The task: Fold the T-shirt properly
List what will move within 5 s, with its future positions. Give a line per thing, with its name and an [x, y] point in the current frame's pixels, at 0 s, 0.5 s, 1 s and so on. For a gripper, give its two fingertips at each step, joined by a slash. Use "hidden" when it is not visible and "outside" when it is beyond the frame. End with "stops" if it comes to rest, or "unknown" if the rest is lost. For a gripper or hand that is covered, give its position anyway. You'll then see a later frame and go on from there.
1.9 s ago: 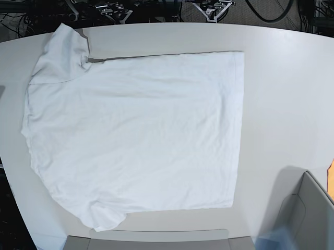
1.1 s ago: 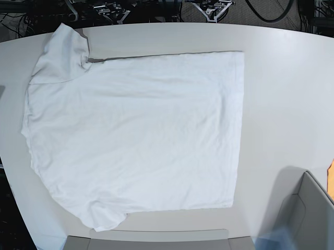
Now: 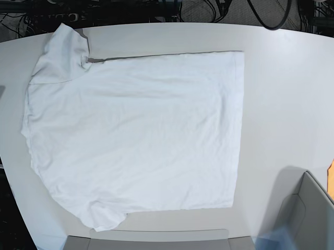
white T-shirt: [130, 131] [130, 131] [130, 131] [130, 131] [130, 131] [130, 131] [130, 131] [130, 131] [135, 127] [140, 124] [144, 131]
robot's left gripper: [219, 1]/[218, 1] [229, 5]/[228, 5] [234, 13]/[230, 13] [233, 12]/[229, 12] [242, 14]/[238, 14] [250, 36]/[241, 36] [239, 47]/[233, 50] [241, 45]/[235, 48] [228, 55]/[228, 55] [248, 38]/[248, 39] [250, 62]/[249, 63]
robot's right gripper: outside [86, 0]/[86, 0] [50, 24]/[38, 23] [37, 39]/[26, 34] [55, 53]/[45, 47] [64, 54]/[56, 48] [64, 54]/[55, 48] [64, 54]/[56, 48] [69, 52]/[69, 51] [57, 49]/[56, 49] [61, 71]/[60, 70]

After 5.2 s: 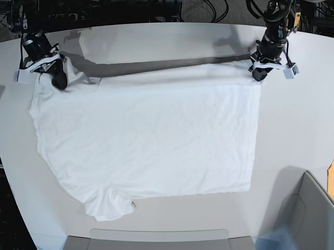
white T-shirt: [145, 133] [146, 143] [146, 146] [147, 148] stops
robot's left gripper: [250, 71]/[250, 72] [250, 99]/[250, 100] [255, 118]/[254, 118] [251, 129]/[251, 130] [255, 132]/[254, 134] [273, 128]/[270, 132] [271, 125]/[268, 129] [270, 125]/[267, 129] [266, 122]/[263, 126] [244, 132]/[241, 133] [231, 129]/[229, 129]
robot's right gripper: [59, 84]/[59, 84] [55, 121]/[55, 121] [66, 132]/[65, 132] [69, 143]/[68, 143] [73, 147]/[67, 146] [65, 158]/[53, 157] [87, 133]/[74, 135] [59, 117]/[48, 117] [45, 149]/[33, 149] [60, 138]/[47, 138] [69, 132]/[57, 132]

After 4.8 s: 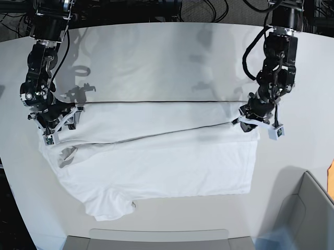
white T-shirt: [147, 151] [147, 147] [146, 144] [155, 120] [166, 98] [168, 93] [168, 92] [168, 92] [169, 89] stops
robot's left gripper: [238, 124]/[235, 125] [237, 116]/[237, 116] [236, 87]/[235, 87] [254, 58]/[254, 58] [269, 30]/[269, 30] [258, 32]/[258, 32] [270, 55]/[270, 55] [254, 74]/[254, 74] [254, 79]/[254, 79] [250, 78]/[250, 78] [251, 80]/[251, 80]
robot's right gripper: [70, 127]/[58, 127] [76, 124]/[75, 124] [78, 107]/[78, 107] [83, 85]/[83, 85] [90, 62]/[90, 62] [78, 80]/[78, 80] [71, 130]/[71, 130] [79, 124]/[79, 124] [75, 124]/[72, 124] [88, 169]/[74, 172] [105, 157]/[92, 158]

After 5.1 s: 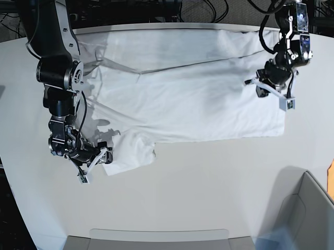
white T-shirt: [171, 89] [171, 89] [171, 89] [171, 89] [171, 92] [168, 95] [166, 93] [167, 83] [167, 76] [165, 71] [165, 71]
robot's left gripper: [253, 88]/[253, 88] [281, 124]/[269, 128] [286, 117]/[275, 117] [277, 121]/[266, 120] [269, 124]/[268, 124] [278, 131]/[277, 131] [289, 118]/[288, 118] [286, 94]/[285, 94] [287, 82]/[286, 81] [286, 62]/[285, 61] [284, 57]/[275, 56]
robot's right gripper: [107, 156]/[94, 157] [107, 155]/[94, 156] [107, 155]/[94, 156] [108, 155]/[95, 156] [105, 159]/[104, 159] [102, 178]/[102, 178] [96, 170]/[95, 170] [82, 147]/[81, 148] [71, 127]/[70, 127] [67, 91]/[66, 92] [80, 80]/[70, 86]

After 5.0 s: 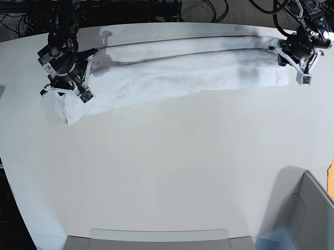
white T-shirt: [165, 71] [165, 71] [166, 72] [170, 75] [174, 75] [173, 76] [165, 77] [156, 78] stops
robot's left gripper: [284, 57]/[275, 56] [297, 61]/[279, 60] [284, 57]/[269, 55] [272, 55]/[268, 55] [289, 60]/[286, 60] [298, 74]/[295, 73] [238, 74]/[235, 72] [192, 71]/[189, 70] [190, 73]/[179, 70] [170, 94]/[163, 91] [202, 85]/[194, 83]
robot's right gripper: [80, 80]/[70, 86] [81, 80]/[69, 88] [81, 80]/[69, 88] [82, 80]/[69, 88] [85, 82]/[72, 90] [83, 94]/[69, 100] [81, 98]/[67, 103] [71, 97]/[57, 102] [72, 97]/[58, 102] [71, 96]/[57, 101] [48, 79]/[35, 79]

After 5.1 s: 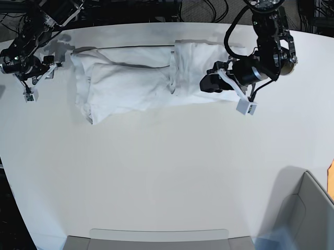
white T-shirt: [156, 78] [156, 78] [157, 77] [158, 77] [164, 76] [177, 75] [167, 79] [143, 88] [157, 97] [170, 91] [178, 85]
robot's left gripper: [202, 84]/[194, 83] [201, 80]/[194, 79] [201, 75]/[194, 74] [201, 76]/[194, 75] [201, 74]/[194, 73] [201, 74]/[194, 73] [201, 74]/[194, 73] [202, 64]/[195, 64] [238, 58]/[231, 58] [252, 61]/[245, 61] [263, 59]/[256, 59]
robot's right gripper: [53, 73]/[41, 72] [67, 94]/[56, 94] [74, 84]/[64, 83] [97, 83]/[90, 83] [117, 79]/[110, 80] [128, 76]/[127, 76] [104, 85]/[103, 85] [77, 111]/[76, 111] [127, 128]/[126, 129] [182, 104]/[180, 105] [200, 87]/[199, 88]

